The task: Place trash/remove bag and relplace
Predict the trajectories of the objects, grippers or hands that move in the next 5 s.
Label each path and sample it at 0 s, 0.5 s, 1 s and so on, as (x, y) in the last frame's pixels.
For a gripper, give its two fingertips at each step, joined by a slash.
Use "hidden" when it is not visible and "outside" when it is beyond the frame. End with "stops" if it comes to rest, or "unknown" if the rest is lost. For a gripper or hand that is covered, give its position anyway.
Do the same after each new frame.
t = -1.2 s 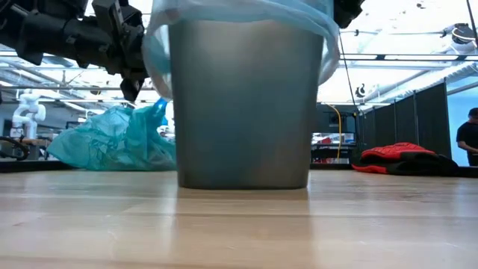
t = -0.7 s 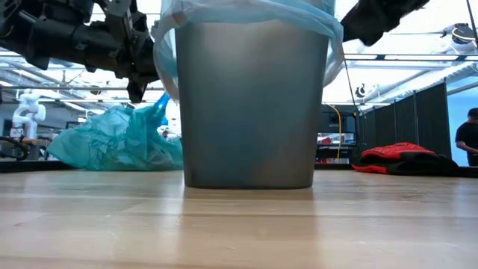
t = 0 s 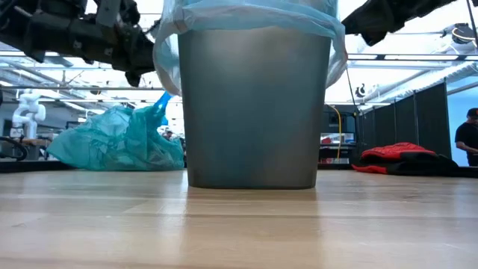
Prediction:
robot's left gripper: (183, 60)/(183, 60) (157, 72)/(157, 72) (158, 77)/(158, 77) (145, 79)/(145, 79) (134, 83)/(134, 83) (135, 88)/(135, 88) (134, 84)/(134, 84) stops
robot's right gripper: (329, 35)/(329, 35) (363, 31)/(363, 31) (353, 50)/(353, 50) (365, 64)/(365, 64) (361, 87)/(361, 87) (362, 81)/(362, 81) (362, 89)/(362, 89) stops

